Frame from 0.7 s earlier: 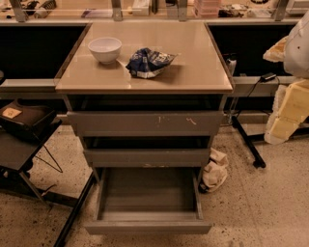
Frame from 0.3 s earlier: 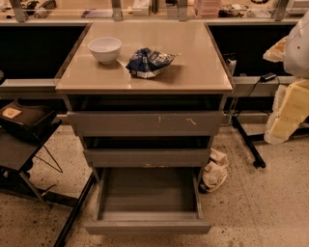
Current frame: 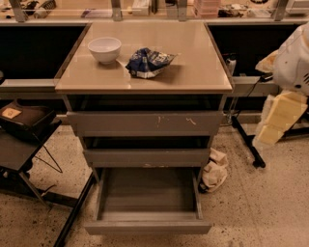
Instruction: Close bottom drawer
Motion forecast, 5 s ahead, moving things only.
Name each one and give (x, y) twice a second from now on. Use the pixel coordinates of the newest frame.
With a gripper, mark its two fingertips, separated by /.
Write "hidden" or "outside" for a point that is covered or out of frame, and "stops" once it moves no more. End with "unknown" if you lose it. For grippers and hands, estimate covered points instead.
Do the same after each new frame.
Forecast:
robot gripper with yellow fingers: (256, 68)/(259, 146) (223, 102)/(218, 161) (209, 127)/(200, 174) (211, 135)/(203, 184) (201, 148)/(191, 195) (187, 161)/(175, 206) (176, 171)/(167, 217) (169, 179)/(162, 225) (181, 187)/(173, 235) (191, 197)/(183, 245) (188, 208)/(180, 245)

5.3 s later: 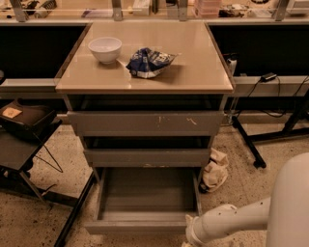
gray cabinet drawer: (149, 201) (149, 201) (149, 201) (149, 201) (149, 201) (149, 198) (149, 190) (149, 185) (149, 185) (149, 182) (149, 176)
robot gripper with yellow fingers: (187, 216)/(178, 245) (183, 219)/(173, 245) outside outside outside (158, 230)/(149, 245) (159, 219)/(148, 245) (161, 210)/(148, 245) (163, 206)/(151, 242) (166, 200)/(153, 233) (168, 194)/(153, 225)

